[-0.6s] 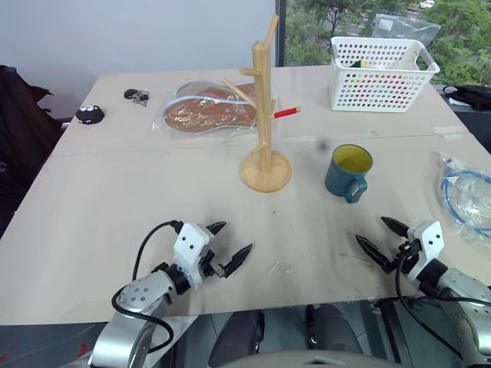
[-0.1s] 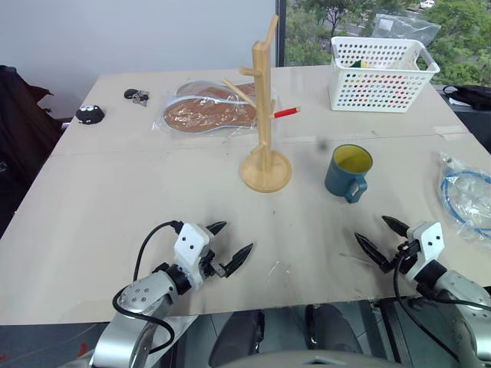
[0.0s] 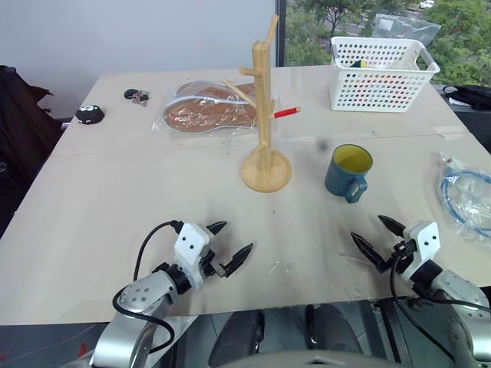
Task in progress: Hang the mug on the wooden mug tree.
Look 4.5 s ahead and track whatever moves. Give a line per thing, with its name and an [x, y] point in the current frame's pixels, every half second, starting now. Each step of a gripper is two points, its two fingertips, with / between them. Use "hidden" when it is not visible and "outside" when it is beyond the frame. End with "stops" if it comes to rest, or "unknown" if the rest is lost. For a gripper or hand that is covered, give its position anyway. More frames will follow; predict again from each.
teal mug with yellow interior: [348, 173] [348, 173] [348, 173] [349, 169] [348, 166] [346, 168] [341, 137] [314, 133] [302, 138] [289, 143]
left gripper: [227, 222]/[253, 243] [234, 214]/[256, 242] [241, 205]/[259, 240] [251, 202]/[260, 246] [254, 195]/[262, 242] [249, 182]/[264, 224] [231, 156]/[266, 181] [208, 153]/[254, 173] [210, 158]/[254, 177] [213, 162]/[254, 182]
right gripper: [377, 215]/[351, 232] [377, 201]/[347, 214] [377, 186]/[344, 195] [374, 184]/[353, 188] [369, 177]/[357, 179] [368, 159]/[361, 164] [351, 104]/[350, 110] [305, 99]/[307, 107] [321, 74]/[317, 99] [337, 50]/[326, 92]

